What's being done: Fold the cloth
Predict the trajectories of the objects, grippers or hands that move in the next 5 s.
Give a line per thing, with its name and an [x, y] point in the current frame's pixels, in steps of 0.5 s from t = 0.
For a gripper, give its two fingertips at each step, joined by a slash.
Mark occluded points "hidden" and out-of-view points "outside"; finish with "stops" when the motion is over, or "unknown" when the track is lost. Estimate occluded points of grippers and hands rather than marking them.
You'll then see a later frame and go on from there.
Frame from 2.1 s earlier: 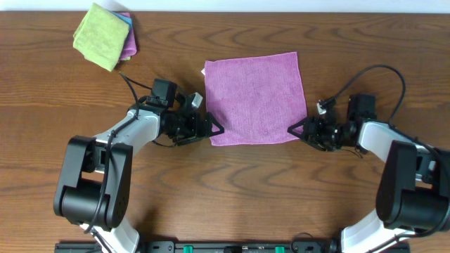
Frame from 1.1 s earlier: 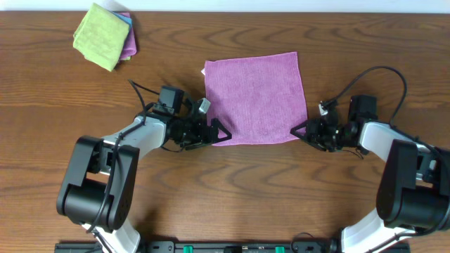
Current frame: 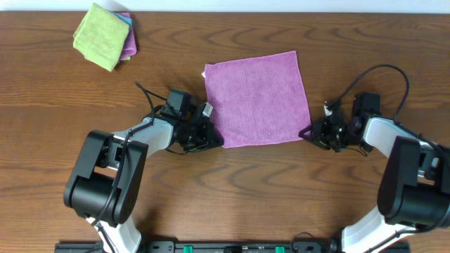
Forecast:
purple cloth: [257, 100] [257, 100] [257, 97] [255, 88] [253, 82] [252, 78] [254, 71] stops
robot's left gripper: [223, 143]/[223, 143] [219, 140]/[219, 140] [221, 137]/[221, 137] [222, 101]/[222, 101] [208, 82]/[208, 81] [211, 67]/[211, 67] [210, 52]/[210, 52] [211, 70]/[211, 70] [209, 77]/[211, 76] [196, 78]/[208, 74] [211, 58]/[212, 58]
robot's right gripper: [301, 135]/[304, 137] [305, 132]/[306, 133] [304, 134]/[304, 134] [297, 100]/[297, 100] [294, 81]/[294, 81] [293, 70]/[293, 70] [292, 50]/[292, 50] [292, 67]/[292, 67] [292, 71]/[294, 72] [289, 67]/[299, 69] [288, 61]/[288, 61]

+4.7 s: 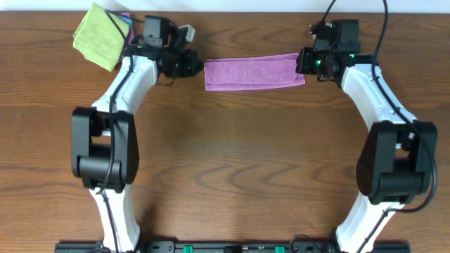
robot's left gripper: [203, 65]/[204, 65] [210, 55]/[210, 56] [208, 56]/[209, 56] [210, 61]/[210, 62] [216, 62]/[216, 62] [218, 69]/[218, 69] [217, 83]/[217, 83] [214, 87]/[215, 88] stops
robot's right gripper: [297, 60]/[297, 60] [288, 65]/[288, 65] [292, 70]/[292, 70] [292, 88]/[292, 88] [288, 85]/[288, 85] [291, 64]/[291, 64] [293, 68]/[293, 68] [297, 65]/[315, 66] [297, 77]/[312, 85] [290, 76]/[303, 83] [286, 80]/[286, 80]

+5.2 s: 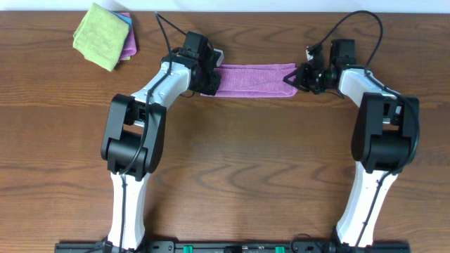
purple cloth: [250, 81] [252, 79] [249, 83] [248, 84] [241, 84] [234, 84] [228, 86] [227, 86] [226, 86] [230, 84] [230, 84]
robot's left gripper: [215, 87]/[216, 87] [220, 89]/[220, 89] [231, 94]/[231, 94] [232, 77]/[233, 77] [175, 67]/[175, 67] [163, 83]/[164, 83] [159, 90]/[160, 90] [159, 90]/[160, 90] [158, 89]/[159, 90] [167, 85]/[168, 86] [187, 119]/[212, 120]
robot's right gripper: [286, 79]/[286, 79] [279, 68]/[279, 68] [266, 78]/[266, 78] [267, 79]/[267, 79] [259, 72]/[259, 72] [245, 74]/[245, 74] [230, 77]/[230, 77] [217, 92]/[228, 86] [198, 103]/[214, 92] [224, 60]/[247, 47] [279, 54]/[311, 45]

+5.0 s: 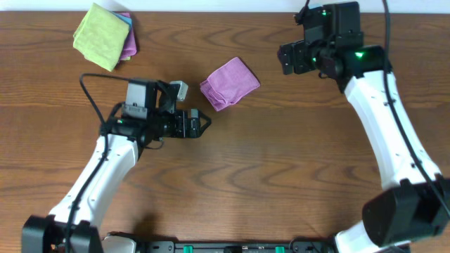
purple cloth: [230, 84] [230, 84] [230, 84] [231, 83] [240, 69] [236, 41] [197, 1] [117, 2] [105, 9] [104, 10] [102, 15]
robot's left gripper: [187, 119]/[212, 120] [204, 112]/[219, 99] [201, 118]/[214, 99] [209, 108]/[223, 90] [229, 87]/[230, 86] [234, 52]/[234, 51] outside outside [89, 0]/outside [94, 5]/[94, 4] [97, 26]/[97, 26]
robot's right gripper: [279, 54]/[311, 45] [281, 61]/[314, 51] [282, 62]/[314, 51] [283, 66]/[314, 55] [285, 76]/[313, 66] [287, 80]/[312, 71] [288, 79]/[312, 71] [287, 69]/[312, 61] stops

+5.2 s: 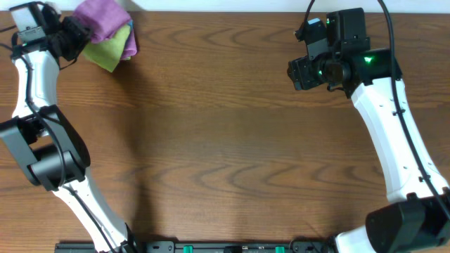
purple cloth: [101, 18] [92, 23] [94, 26] stops
robot's left gripper: [89, 30]/[89, 30] [74, 49]/[88, 27] [64, 55]/[76, 32] [35, 44]/[65, 25] [148, 69]/[186, 78] [157, 82]/[194, 90] [139, 78]/[179, 84] [55, 92]/[110, 97] [75, 141]/[121, 142] [91, 154]/[131, 150] [99, 157]/[136, 152]
robot's right gripper: [288, 72]/[312, 64] [289, 73]/[312, 65] [289, 74]/[312, 66] [289, 75]/[326, 62] [319, 103]/[361, 93] [318, 113]/[359, 103] stops

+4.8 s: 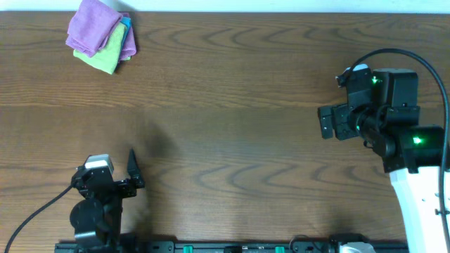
robot's right gripper: [319, 113]/[359, 103] [319, 113]/[359, 103] [319, 113]/[359, 103] [319, 113]/[359, 103] [321, 115]/[362, 105] [334, 147]/[382, 136] [309, 162]/[348, 150] [303, 168]/[339, 156] stops

